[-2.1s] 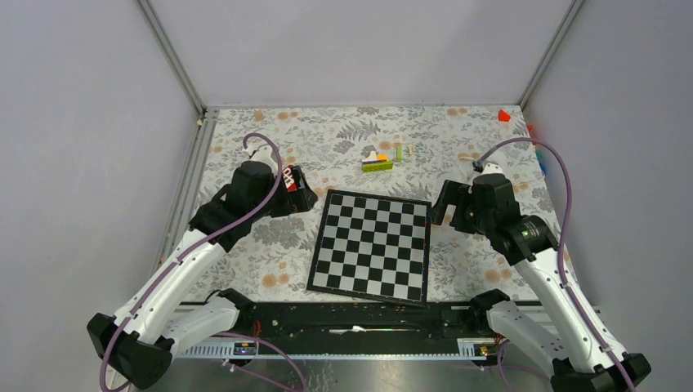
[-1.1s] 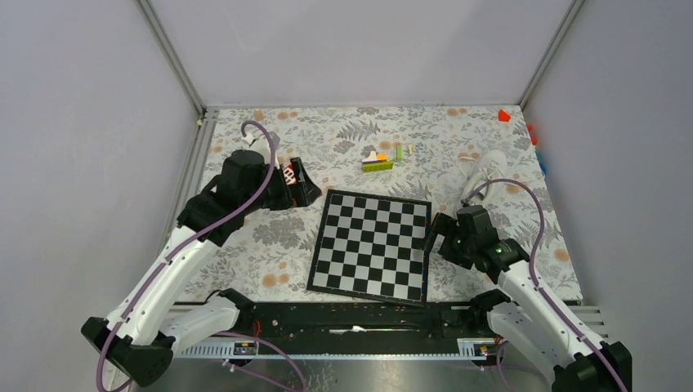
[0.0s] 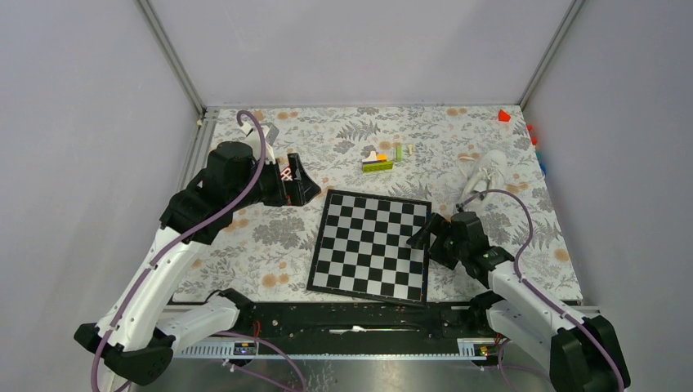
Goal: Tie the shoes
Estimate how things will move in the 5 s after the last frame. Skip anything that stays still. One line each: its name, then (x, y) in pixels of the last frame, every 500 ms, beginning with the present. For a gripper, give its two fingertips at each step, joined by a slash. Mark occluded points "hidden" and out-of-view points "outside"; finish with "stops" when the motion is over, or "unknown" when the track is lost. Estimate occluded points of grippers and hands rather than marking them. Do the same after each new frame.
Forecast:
black and white chessboard: (372, 246) (365, 246) (357, 247) (341, 246) (308, 243) (268, 239) (246, 236) (233, 233) stops
robot's left gripper: (289, 187)/(319, 188) (289, 191)/(319, 192) (289, 191)/(319, 192) (288, 194)/(318, 195) (286, 196)/(317, 196) (282, 199)/(313, 200) (280, 201)/(311, 202) (279, 201)/(310, 203) (282, 198)/(312, 200) (302, 194)/(330, 195) (306, 196)/(333, 195)
robot's right gripper: (408, 241)/(429, 254) (397, 236)/(415, 249) (387, 240)/(404, 255) (382, 247)/(399, 260) (338, 249)/(357, 259) (297, 238)/(316, 247) (279, 236)/(299, 246) (260, 233)/(280, 243) (284, 233)/(305, 242) (419, 184)/(447, 194) (478, 202)/(494, 214)

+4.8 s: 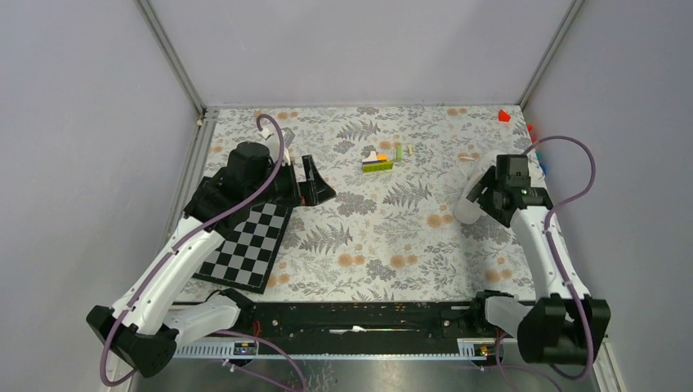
white laced sneaker: (483, 185) (483, 185) (483, 185) (483, 185) (479, 185) (445, 201) (405, 223) (389, 234) (383, 237) stops
robot's left gripper: (308, 193)/(334, 192) (306, 196)/(332, 195) (305, 197)/(332, 196) (303, 198)/(330, 198) (302, 199)/(330, 200) (301, 198)/(329, 199) (302, 197)/(330, 196) (313, 214)/(338, 209) (336, 228)/(354, 223) (351, 239)/(368, 235) (371, 228)/(371, 228)
robot's right gripper: (473, 199)/(495, 215) (478, 200)/(493, 213) (480, 190)/(497, 207) (482, 195)/(493, 206) (479, 202)/(483, 206) (463, 224)/(463, 224) (417, 261)/(417, 261) (401, 261)/(401, 261) (394, 258)/(409, 262) (404, 230)/(422, 238) (402, 224)/(419, 233)

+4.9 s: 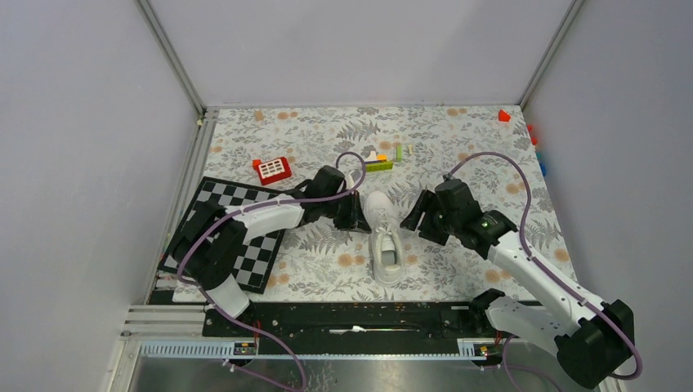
robot's left gripper: (370, 230)/(370, 230) (375, 212)/(376, 212) (379, 198)/(381, 198) (365, 223)/(379, 221) (367, 225)/(381, 223) (379, 222)/(379, 222) (371, 219)/(371, 219) (353, 219)/(378, 217) (372, 197)/(395, 199) (389, 212)/(390, 212) (360, 211)/(362, 211)
robot's right gripper: (402, 224)/(419, 233) (404, 225)/(422, 233) (397, 222)/(412, 228) (397, 223)/(397, 223) (404, 229)/(404, 229) (406, 228)/(406, 228) (413, 232)/(413, 232) (414, 237)/(414, 237) stops

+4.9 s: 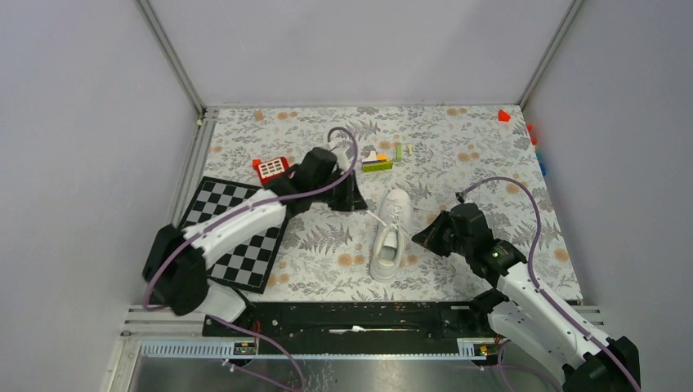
robot's left gripper: (365, 206)/(366, 206) (346, 226)/(348, 225) (367, 181)/(386, 183) (388, 194)/(407, 201) (400, 196)/(414, 201) (410, 196)/(410, 196) (367, 173)/(367, 173) (331, 209)/(331, 209) (328, 202)/(328, 202) stops
robot's right gripper: (414, 238)/(414, 238) (414, 239)/(414, 239) (415, 239)/(415, 239) (415, 241)/(415, 241) (416, 241)/(416, 241) (416, 241)/(416, 241) (418, 241)/(418, 241) (424, 218)/(440, 227) (436, 213)/(445, 221) (436, 212)/(444, 220) (438, 208)/(444, 216)

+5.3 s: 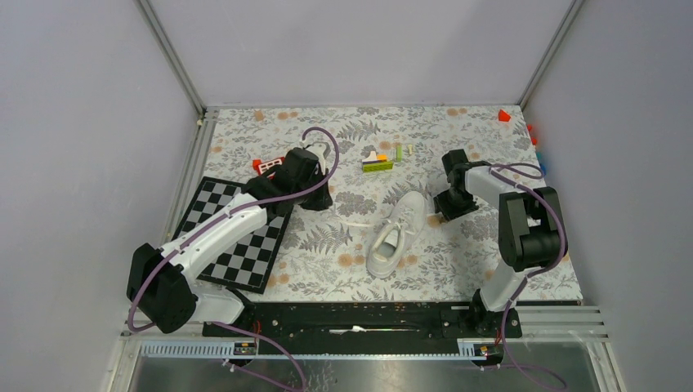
robot's left gripper: (330, 202)/(331, 202) (332, 205)/(332, 205) (332, 205)/(332, 205) (332, 205)/(332, 205) (332, 205)/(333, 206) (333, 206)/(333, 206) (333, 206)/(333, 206) (332, 206)/(333, 206) (332, 206)/(333, 206) (329, 211)/(330, 211) (324, 245)/(324, 245)
robot's right gripper: (438, 213)/(443, 221) (432, 212)/(434, 216) (429, 202)/(429, 202) (415, 171)/(415, 171) (425, 190)/(431, 198) (425, 193)/(431, 201) (416, 190)/(416, 190) (388, 174)/(388, 174) (388, 182)/(393, 185) (408, 203)/(417, 206) (399, 216)/(411, 216)

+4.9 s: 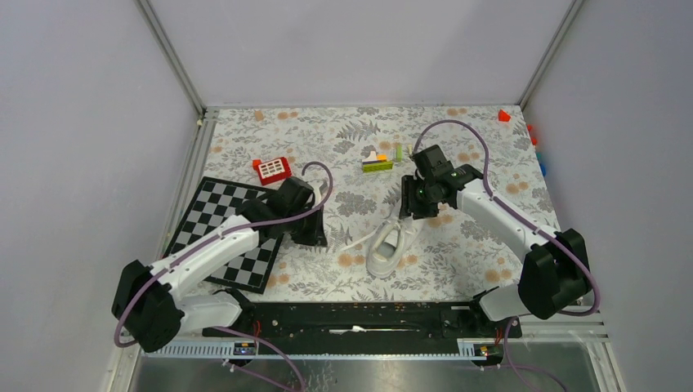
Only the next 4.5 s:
white laced sneaker: (396, 235) (396, 235) (396, 235) (396, 230) (383, 231) (371, 239) stops
robot's left gripper: (326, 243)/(326, 243) (322, 250)/(322, 250) (322, 251)/(322, 251) (321, 250)/(321, 250) (312, 242)/(312, 242) (310, 259)/(311, 259) stops
robot's right gripper: (400, 216)/(412, 217) (395, 218)/(406, 218) (402, 213)/(402, 213) (408, 188)/(408, 188) (388, 192)/(388, 192) (394, 235)/(402, 236) (355, 206)/(371, 200) (347, 222)/(364, 209) (358, 226)/(358, 226) (374, 176)/(374, 176)

